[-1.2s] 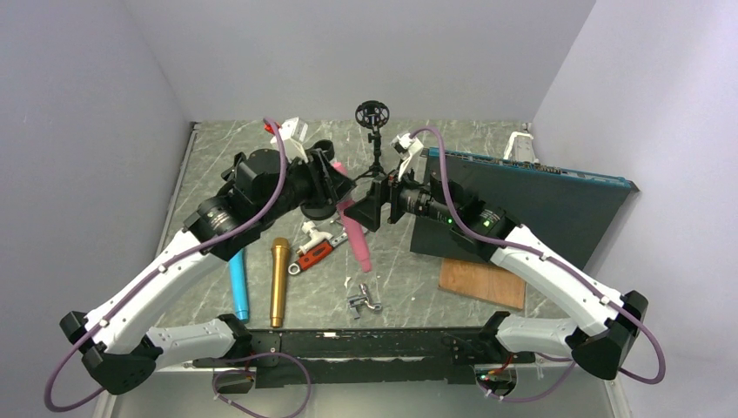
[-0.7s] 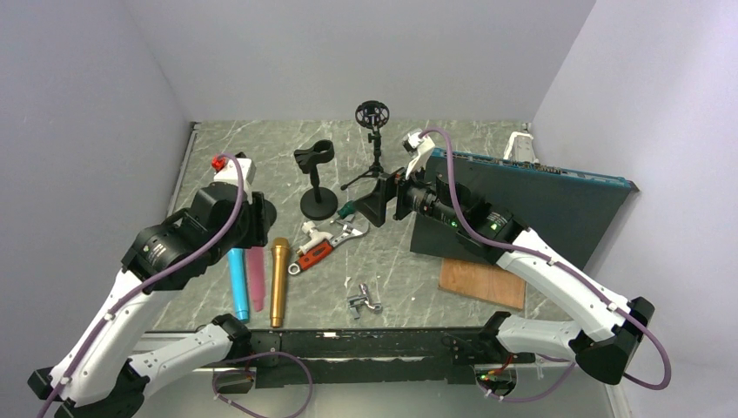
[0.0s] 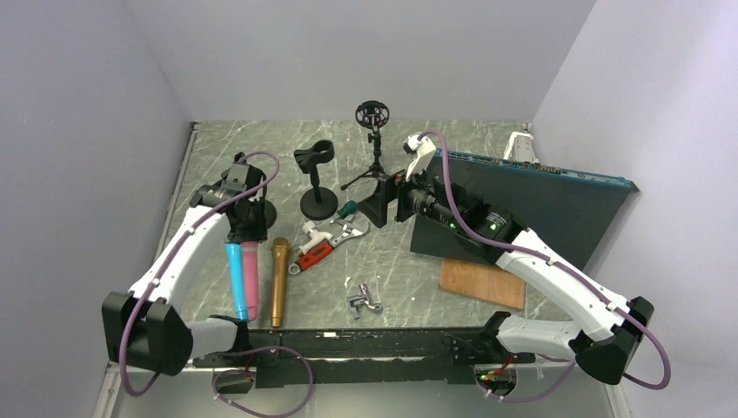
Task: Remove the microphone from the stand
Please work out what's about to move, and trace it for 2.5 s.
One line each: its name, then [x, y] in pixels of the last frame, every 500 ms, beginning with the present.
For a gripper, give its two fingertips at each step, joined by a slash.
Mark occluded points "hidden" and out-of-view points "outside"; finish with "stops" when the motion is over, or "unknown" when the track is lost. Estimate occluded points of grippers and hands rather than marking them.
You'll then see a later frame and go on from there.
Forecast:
pink microphone: [250, 274] [259, 282] stops
robot's left gripper: [242, 242]/[259, 241] [252, 253]/[268, 252] [254, 256]/[273, 255] [251, 253]/[275, 251] [256, 217]/[288, 212] [253, 212]/[282, 221]
robot's right gripper: [358, 204]/[385, 189] [361, 202]/[388, 188] [363, 203]/[391, 188] [364, 198]/[392, 184] [381, 191]/[415, 179] [436, 207]/[468, 207]

